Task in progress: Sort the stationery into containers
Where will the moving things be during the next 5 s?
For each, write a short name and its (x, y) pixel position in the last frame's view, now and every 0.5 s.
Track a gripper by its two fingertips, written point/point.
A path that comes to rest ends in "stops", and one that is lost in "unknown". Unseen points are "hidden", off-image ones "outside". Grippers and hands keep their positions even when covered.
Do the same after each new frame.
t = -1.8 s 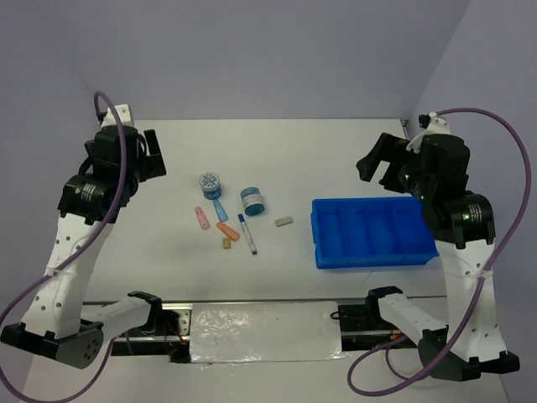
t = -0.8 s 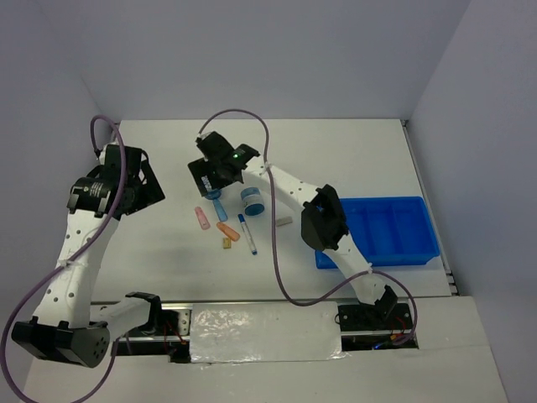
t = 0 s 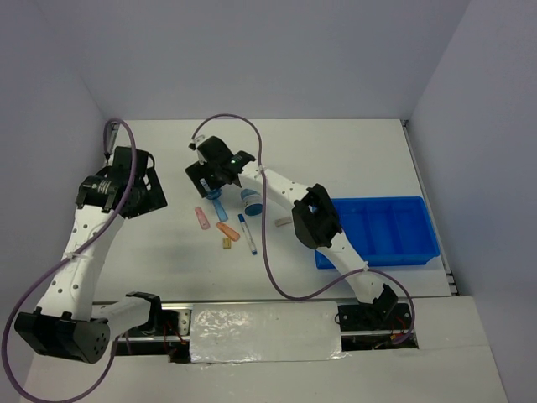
blue jar with patterned lid: (211, 186) (210, 173) (268, 158) (325, 182) (331, 213) stops
blue jar with white label: (253, 201) (253, 201) (253, 201) (253, 201) (253, 201) (253, 201) (253, 201) (253, 200) (270, 182) (281, 187) (283, 196)
robot's left gripper: (124, 215)/(156, 204) (128, 212)/(161, 204) (145, 201)/(176, 194) (198, 197)/(227, 194) (217, 188)/(245, 185) (232, 192)/(259, 188) (237, 205)/(263, 200) (244, 208)/(263, 204) (268, 176)/(284, 184) (276, 191)/(285, 205) (278, 198)/(286, 214)
robot's right gripper: (200, 193)/(220, 179) (199, 186)/(214, 175) (271, 114)/(293, 111) (324, 198)/(347, 198) (320, 204)/(341, 204) (318, 199)/(346, 201) (314, 193)/(343, 194) (309, 189)/(338, 186) (302, 164)/(324, 173) (286, 182)/(306, 194) (266, 188)/(289, 198)

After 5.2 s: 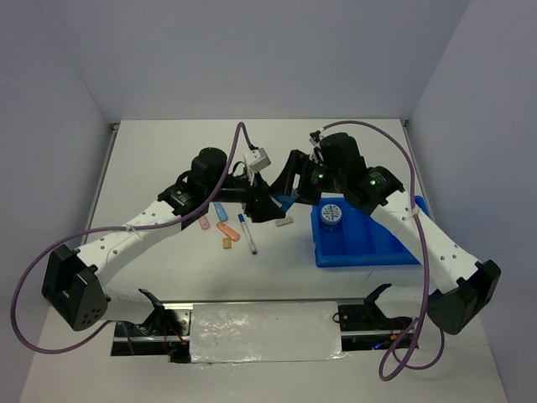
blue jar with white label: (283, 196) (315, 196) (339, 227) (334, 230) (331, 233) stops
grey eraser: (284, 222) (284, 222) (284, 222) (284, 222) (284, 222) (284, 222) (284, 222) (284, 222) (284, 222) hidden (354, 222)
robot's left gripper: (279, 198)/(286, 214) (243, 178)/(266, 190) (194, 192)/(223, 194) (192, 199)/(221, 200) (192, 200)/(220, 201) (190, 204)/(219, 204) (160, 210)/(189, 201) (161, 212)/(190, 205) (163, 211)/(193, 205) stops
robot's right gripper: (268, 190)/(286, 197) (315, 184)/(335, 191) (334, 220)/(355, 226) (327, 222)/(348, 228) (325, 225)/(346, 230) (318, 221)/(346, 227) (272, 213)/(298, 205) (271, 230)/(295, 220) (275, 224)/(290, 219) (281, 188)/(296, 185) (350, 212)/(366, 216)

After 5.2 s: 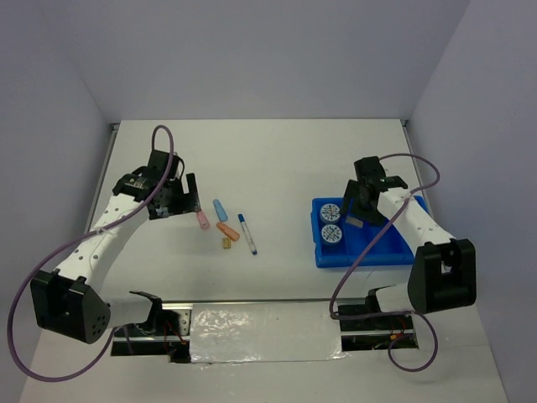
small yellow eraser: (227, 243) (227, 243) (227, 243) (225, 243) (242, 228) (262, 215) (268, 216) (285, 214) (342, 206) (364, 230) (368, 246)
robot's left gripper: (168, 215)/(196, 209) (182, 225)/(210, 217) (214, 239)/(235, 235) (218, 246)/(231, 244) (227, 241)/(233, 240) (264, 218)/(268, 221) (268, 218)/(271, 221) (261, 210)/(279, 224) (228, 216)/(255, 217) (208, 228)/(237, 225) (161, 218)/(189, 205)
robot's right gripper: (346, 216)/(370, 224) (332, 195)/(360, 203) (321, 194)/(351, 199) (320, 198)/(350, 201) (310, 198)/(338, 202) (268, 202)/(288, 209) (263, 211)/(278, 216) (270, 212)/(271, 212) (351, 201)/(353, 202) (350, 210)/(378, 223) (271, 208)/(290, 205)

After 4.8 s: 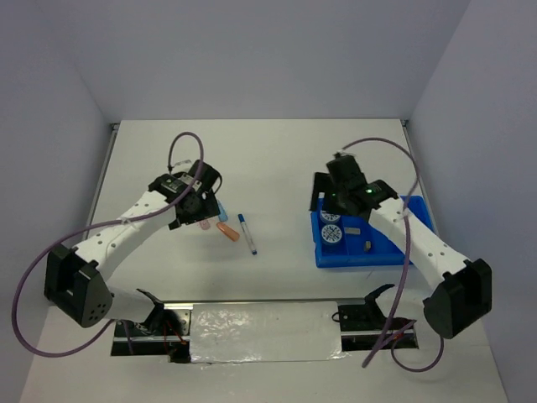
white marker with blue cap: (248, 234) (248, 234) (248, 233) (279, 197) (401, 206) (409, 221) (410, 229) (412, 235) stops
robot's left gripper: (180, 223)/(209, 214) (153, 219)/(181, 205) (147, 222)/(176, 210) (154, 221)/(183, 212) (170, 233)/(197, 225) (175, 234)/(202, 228) (176, 232)/(203, 226) (176, 230)/(203, 224) (180, 226)/(206, 217) (186, 226)/(208, 219) (197, 228)/(204, 225)
robot's right gripper: (311, 206)/(336, 209) (246, 223)/(259, 218) (247, 236)/(252, 234) (281, 197)/(284, 196) (408, 201)/(412, 201) (409, 217)/(413, 217) (411, 224)/(414, 224) (405, 226)/(422, 227) (360, 153)/(393, 158) (329, 177)/(360, 177) (324, 186)/(354, 183)

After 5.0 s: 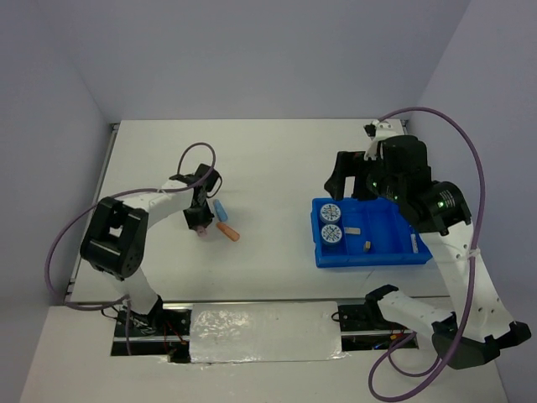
pink highlighter: (200, 225) (234, 215) (249, 210) (275, 202) (362, 194) (384, 218) (373, 226) stops
blue highlighter: (220, 210) hidden hidden hidden (220, 210) (220, 210) (220, 210) (223, 209) (242, 202) (273, 184) hidden
robot's left gripper: (197, 228)/(204, 225) (243, 211)/(248, 211) (250, 211)/(255, 213) (237, 203)/(257, 211) (203, 212)/(231, 212) (191, 216)/(220, 214) (206, 209)/(232, 205) (214, 213)/(224, 211) (244, 202)/(252, 202) (277, 190)/(283, 193) (277, 186)/(291, 193)
robot's right gripper: (326, 185)/(356, 182) (273, 201)/(291, 206) (241, 196)/(258, 199) (250, 197)/(254, 197) (387, 196)/(391, 197) (383, 206)/(401, 210) (361, 192)/(391, 199) (334, 189)/(364, 193) (314, 173)/(337, 183) (279, 174)/(298, 182) (279, 179)/(283, 180)

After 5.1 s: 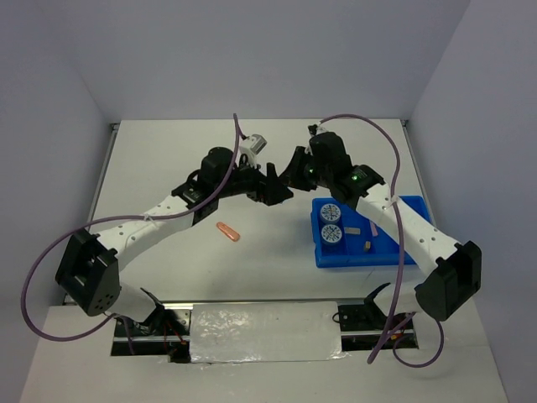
blue highlighter: hidden (365, 201) (378, 219) hidden (382, 228) (382, 228) hidden (382, 228) stops
orange highlighter: (228, 232) (228, 232) (228, 232) (228, 232) (228, 232) (227, 233) hidden (390, 212) (388, 230) stops
robot's left gripper: (276, 185)/(292, 193) (218, 208)/(246, 205) (199, 229)/(227, 223) (155, 219)/(181, 205) (138, 217)/(164, 200) (136, 218)/(163, 202) (142, 217)/(170, 203) (153, 221)/(180, 208) (159, 219)/(184, 207) (145, 188)/(174, 177) (108, 169)/(144, 157)
robot's right gripper: (281, 179)/(285, 180) (373, 196)/(377, 196) (373, 213)/(392, 213) (250, 198)/(273, 186) (224, 235)/(240, 221) (229, 240)/(234, 235) (286, 185)/(294, 182) (387, 216)/(396, 217) (380, 222)/(401, 224) (387, 168)/(422, 175) (434, 205)/(477, 221)

